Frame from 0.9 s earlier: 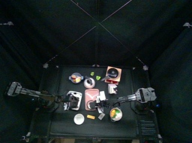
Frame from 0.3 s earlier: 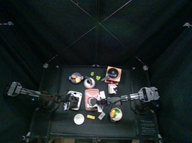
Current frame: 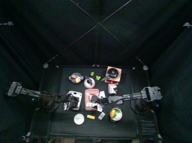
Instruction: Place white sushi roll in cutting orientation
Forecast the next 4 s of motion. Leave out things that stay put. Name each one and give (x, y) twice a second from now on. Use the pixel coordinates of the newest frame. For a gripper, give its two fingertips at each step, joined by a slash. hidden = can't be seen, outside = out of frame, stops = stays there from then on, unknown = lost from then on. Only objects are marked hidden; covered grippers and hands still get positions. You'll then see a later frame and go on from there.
right gripper: (98, 108)/(100, 98) (97, 104)/(102, 98) (97, 102)/(104, 97) (97, 98)/(105, 98) (99, 97)/(105, 99) (99, 98)/(106, 99) stops

